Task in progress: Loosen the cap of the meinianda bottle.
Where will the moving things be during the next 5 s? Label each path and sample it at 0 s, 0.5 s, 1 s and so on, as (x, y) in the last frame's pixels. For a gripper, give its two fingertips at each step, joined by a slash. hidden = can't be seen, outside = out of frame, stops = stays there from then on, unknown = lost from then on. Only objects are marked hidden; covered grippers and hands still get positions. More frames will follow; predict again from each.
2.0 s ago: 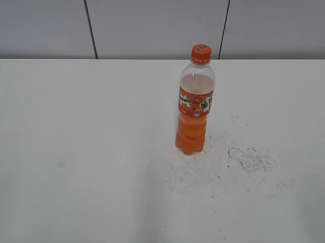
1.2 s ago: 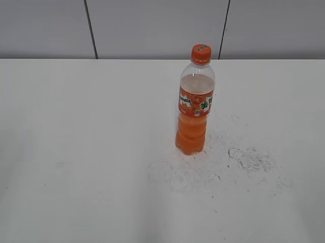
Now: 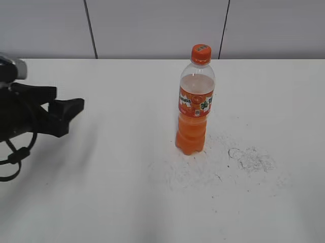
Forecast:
robot's left gripper: (54, 86)/(78, 97) (126, 107)/(137, 122) (151, 115)/(157, 129) (158, 112)/(166, 131) (173, 115)/(178, 135) (196, 116)/(201, 139) (205, 116)/(212, 138) (205, 118)/(211, 135) stops
robot's right gripper: outside outside outside outside outside outside outside outside outside outside (316, 8)/outside

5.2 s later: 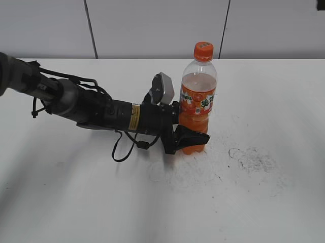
robot's right gripper: outside (218, 4)/(248, 14) (192, 39)/(222, 41) (189, 49)/(219, 51) (195, 54)/(210, 54) (199, 59)/(205, 51) (192, 57)/(212, 51) (195, 53)/(208, 52) (199, 60)/(203, 50) (188, 51)/(207, 48) (197, 56)/(204, 48)

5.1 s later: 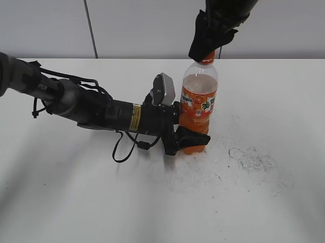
robot's right gripper: (199, 57)/(203, 48) (193, 53)/(213, 44) (199, 55)/(210, 51) (199, 57)/(207, 46) (198, 52)/(211, 50) (201, 58)/(204, 48) (191, 51)/(216, 48) (197, 53)/(209, 50) (201, 58)/(204, 48) (192, 52)/(215, 50) (198, 55)/(208, 50)

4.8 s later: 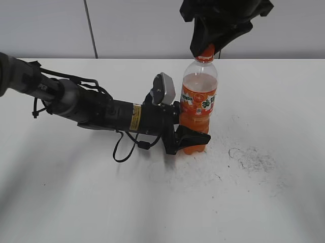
orange bottle cap: (205, 51) (204, 51) (204, 51) (204, 51) (204, 52) (204, 51) (204, 52) (202, 53) (224, 51) (245, 49) (267, 47)
robot's right gripper: (198, 53)/(210, 52) (202, 58)/(205, 48) (189, 47)/(213, 48) (198, 54)/(210, 52) (201, 58)/(206, 48) (192, 52)/(216, 52) (198, 55)/(208, 50) (198, 56)/(199, 46) (200, 54)/(198, 43) (209, 33)/(211, 23) (256, 47)/(266, 43)

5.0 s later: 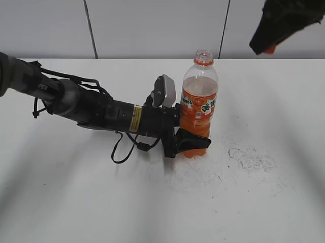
orange bottle cap: (267, 47) (264, 129) (253, 142) (251, 145) stops
robot's left gripper: (208, 122)/(212, 140) (208, 122)/(212, 140) (208, 122)/(212, 140) (208, 122)/(212, 140) (208, 122)/(212, 140) (203, 124)/(208, 147) (187, 130)/(189, 151) (162, 115)/(166, 137) (101, 90)/(123, 101) (62, 104)/(92, 112) (23, 88)/(58, 97)
robot's right gripper: (256, 47)/(266, 43) (255, 131)/(266, 128) (247, 145)/(258, 143) (246, 147)/(258, 145) (242, 148)/(261, 145) (243, 141)/(264, 138) (243, 141)/(264, 138) (243, 144)/(264, 141) (247, 136)/(269, 132) (253, 149)/(276, 146) (273, 151)/(296, 146)

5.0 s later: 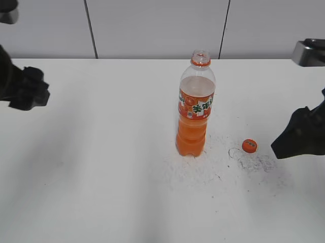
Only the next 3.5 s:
robot's left gripper: (17, 89)/(52, 98) outside outside stops
robot's right gripper: (276, 151)/(299, 146) outside outside stops

